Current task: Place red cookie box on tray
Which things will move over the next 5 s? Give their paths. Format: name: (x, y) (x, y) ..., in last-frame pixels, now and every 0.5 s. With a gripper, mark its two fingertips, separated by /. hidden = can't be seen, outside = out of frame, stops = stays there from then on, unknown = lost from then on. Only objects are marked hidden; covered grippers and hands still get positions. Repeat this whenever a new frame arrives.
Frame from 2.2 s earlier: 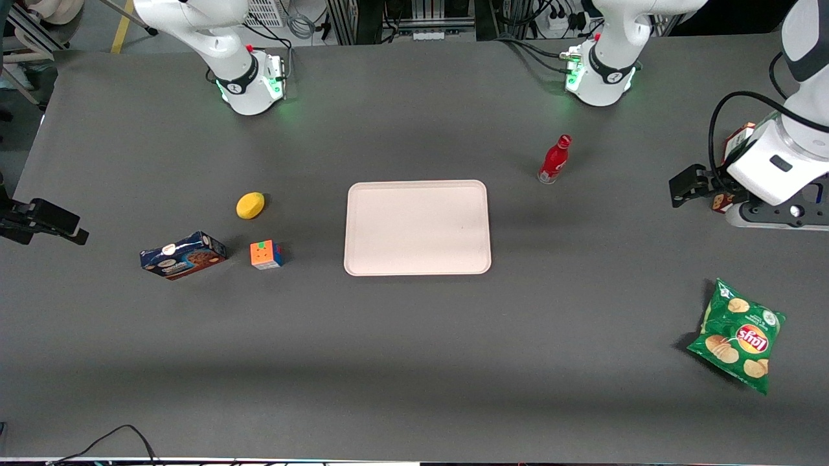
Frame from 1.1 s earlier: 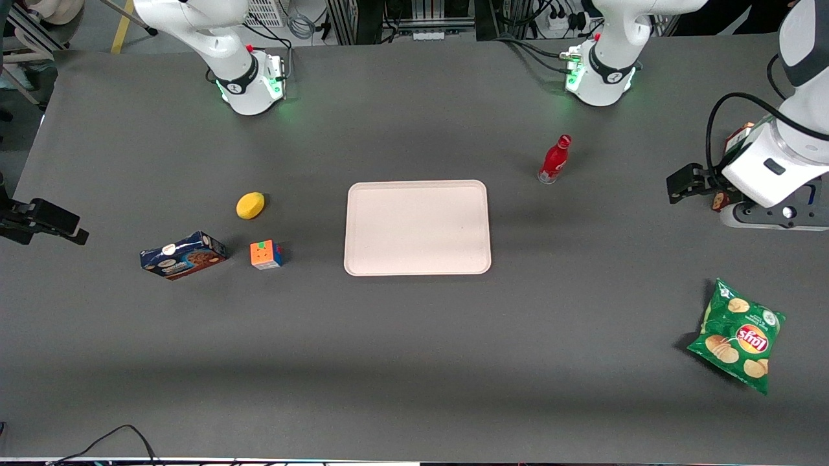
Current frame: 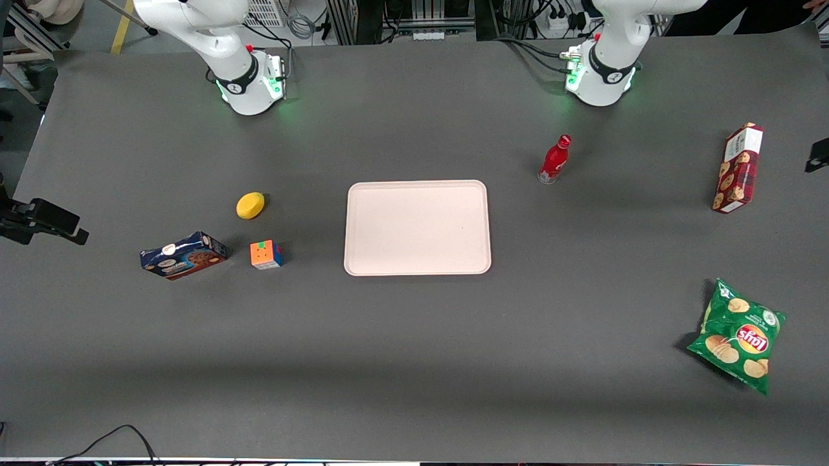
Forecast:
red cookie box: (737, 167) (737, 167) (737, 167) (737, 167) (737, 167) (737, 167) (737, 167) (737, 167) (746, 169) (774, 176) (803, 183)
gripper: (808, 168)/outside (794, 145)/outside (770, 142)/(815, 153) (755, 143)/(795, 158) (746, 148)/(785, 162) (735, 154)/(771, 169) (726, 154)/(760, 168) (721, 154)/(754, 167) (732, 164)/(748, 170) (746, 179)/(751, 181) (800, 183)/(806, 186)

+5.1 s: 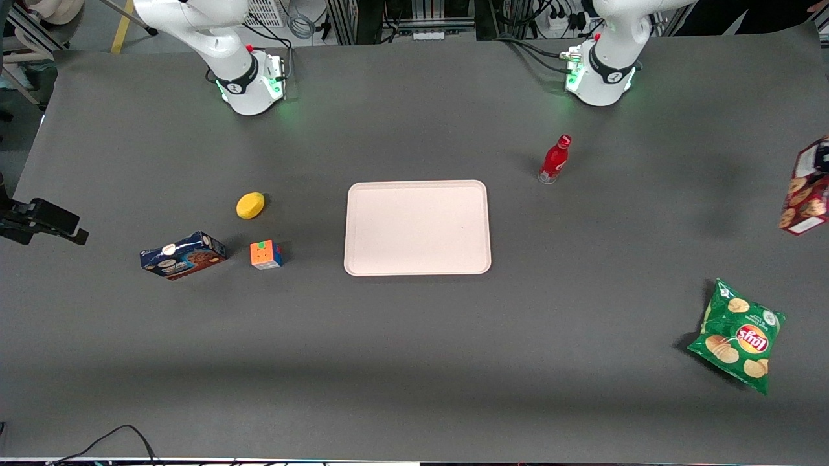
red cookie box: (808, 184) hidden (828, 192) (765, 186) (650, 177) (541, 169) (495, 170) (474, 180) (463, 196) (466, 215) (465, 220)
gripper: (814, 180)/(820, 183) outside outside (763, 181)/(771, 183) (629, 173)/(637, 174) (528, 160)/(535, 160) (481, 164)/(487, 164) (462, 171)/(468, 171) (457, 196)/(462, 196) (460, 215)/(465, 214) (460, 218)/(465, 218)

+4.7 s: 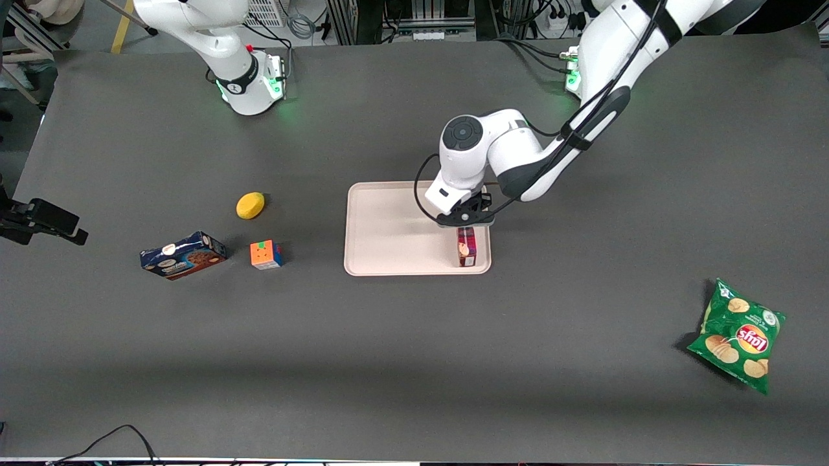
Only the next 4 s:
gripper: (460, 216)/(465, 216) (459, 220)/(466, 219) (448, 225)/(478, 222) (447, 227)/(482, 224) (479, 206)/(523, 206) (574, 188)/(629, 195) (680, 199)/(737, 204) (671, 190)/(724, 194) (681, 190)/(735, 193)

